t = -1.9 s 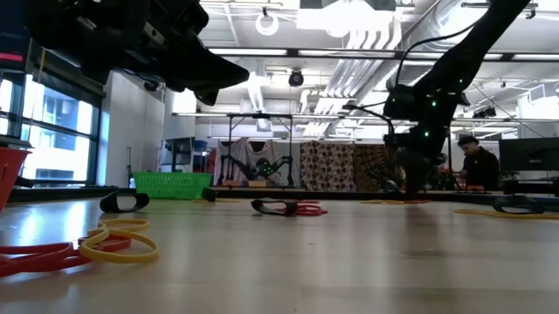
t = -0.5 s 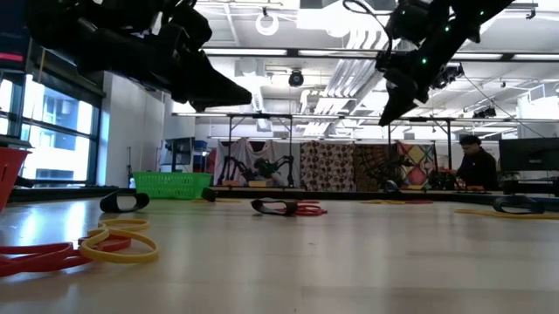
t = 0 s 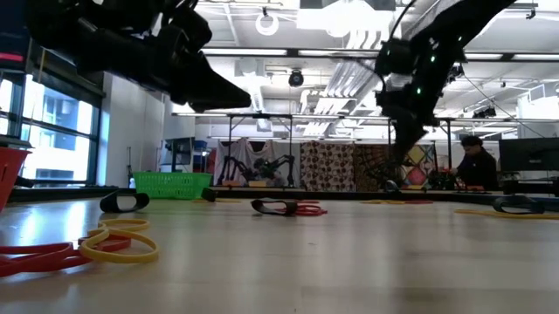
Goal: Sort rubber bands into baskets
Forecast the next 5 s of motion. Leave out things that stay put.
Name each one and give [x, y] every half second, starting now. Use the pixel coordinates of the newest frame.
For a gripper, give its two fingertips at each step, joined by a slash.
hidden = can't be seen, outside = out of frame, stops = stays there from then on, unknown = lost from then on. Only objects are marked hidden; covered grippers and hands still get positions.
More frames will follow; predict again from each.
red rubber band: [418, 201] [418, 201] [418, 201] [408, 184] [398, 167] [374, 137] [338, 108] [306, 98] [309, 94] [313, 92] [308, 98]
robot's left gripper: [250, 103]/[249, 100] [249, 105]/[248, 102] [248, 110]/[247, 107] [247, 110]/[246, 108] [247, 112]/[246, 109] [246, 115]/[247, 113] [262, 111]/[267, 108] [298, 100]/[313, 93] [302, 91]/[318, 83] [309, 83]/[324, 72] [313, 83]/[319, 79]
robot's right gripper: [397, 160]/[397, 160] [413, 198]/[417, 196] [412, 209]/[413, 208] [407, 189]/[407, 189] [391, 144]/[391, 144] [363, 105]/[363, 105] [332, 60]/[332, 60] [312, 57]/[312, 57] [307, 51]/[307, 51] [306, 46]/[306, 46] [305, 44]/[305, 44]

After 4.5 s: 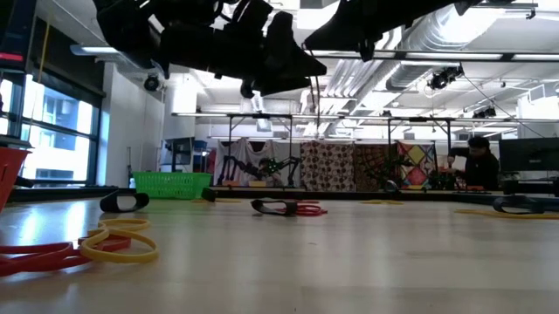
red rubber band: [313, 92] [308, 98] [304, 104] [300, 110] [260, 111] [197, 127] [185, 156] [176, 176] hidden hidden hidden
robot's left gripper: [309, 83]/[324, 72] [313, 83]/[319, 79] [317, 86]/[317, 86] [307, 104]/[307, 104] [249, 91]/[249, 91] [200, 109]/[200, 109] [182, 148]/[182, 148] [177, 173]/[177, 173] [175, 165]/[175, 165] [176, 174]/[176, 174] [167, 182]/[168, 182]
robot's right gripper: [306, 46]/[306, 46] [305, 44]/[305, 44] [306, 45]/[306, 45] [309, 47]/[316, 53] [312, 54]/[319, 60] [315, 60]/[321, 65] [315, 60]/[321, 66] [316, 62]/[322, 67] [316, 62]/[322, 67] [316, 62]/[322, 67] [320, 78]/[327, 82]

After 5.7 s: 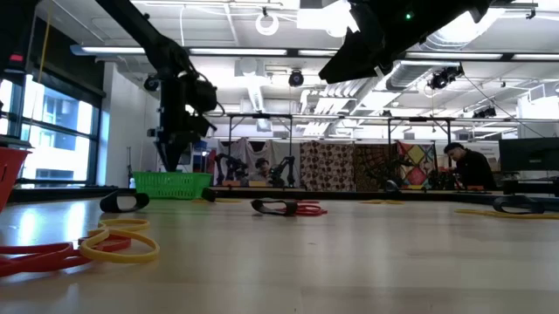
robot's left gripper: [169, 170]/[171, 171] [211, 140]/[212, 140] [224, 118]/[225, 118] [229, 112]/[229, 111] stops
robot's right gripper: [320, 78]/[327, 82] [326, 89]/[333, 92] [305, 123]/[315, 125] [305, 154]/[319, 156] [296, 170]/[313, 172] [288, 185]/[306, 186] [290, 191]/[308, 195] [297, 192]/[304, 194] [300, 193]/[300, 193] [301, 194]/[301, 194] [309, 195]/[309, 195]

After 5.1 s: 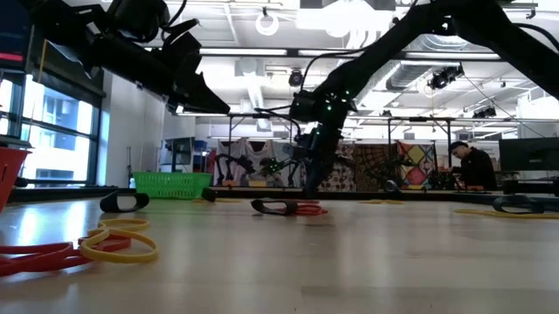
black rubber band: [308, 194] [317, 181] [325, 168] [349, 147] [375, 120] [404, 108] [444, 104] [502, 97] hidden hidden hidden
robot's right gripper: [309, 192]/[309, 192] [319, 180]/[319, 180] [324, 169]/[324, 169] [353, 149]/[353, 149] [377, 117]/[377, 117] [405, 105]/[405, 105] [454, 102]/[454, 102] [501, 89]/[501, 89] outside outside outside

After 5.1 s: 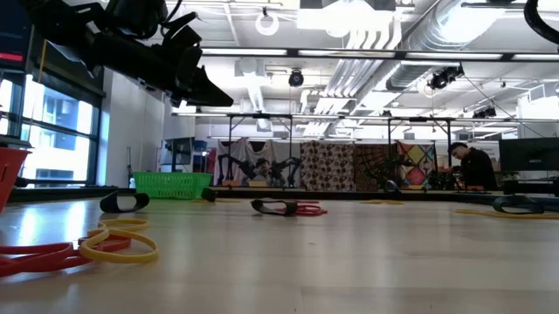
robot's left gripper: [232, 103]/[233, 103] [231, 104]/[232, 103] [231, 104]/[232, 103] [230, 109]/[230, 109] [225, 119]/[226, 119] [224, 119]/[224, 119] [220, 118]/[221, 118] [216, 115]/[216, 115] [216, 116]/[216, 116] [214, 116]/[215, 116] [209, 115]/[209, 115]
robot's right gripper: outside outside outside outside [425, 110]/[436, 125] [300, 125]/[311, 136] [256, 154]/[267, 159] [251, 190]/[263, 192] [242, 190]/[255, 193] stops

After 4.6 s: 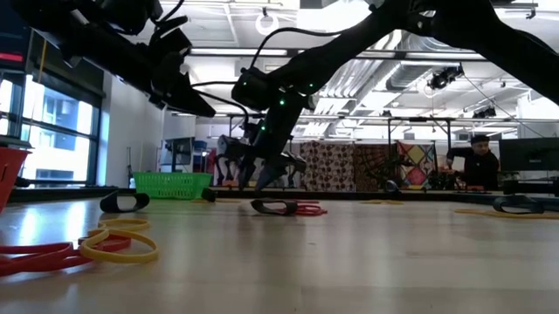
robot's left gripper: [214, 114]/[215, 114] [205, 119]/[205, 118] [196, 125]/[196, 125] [188, 107]/[188, 107] [186, 111]/[186, 111] [186, 111]/[186, 110] [186, 111]/[186, 110] [186, 112]/[186, 112] stops
robot's right gripper: [241, 190]/[255, 192] [243, 193]/[256, 195] [243, 197]/[256, 197] [241, 196]/[254, 197] [227, 188]/[237, 190] [231, 194]/[241, 194] [216, 196]/[226, 197] [215, 201]/[224, 199] [213, 201]/[231, 199] [220, 202]/[227, 202] [219, 198]/[219, 198]

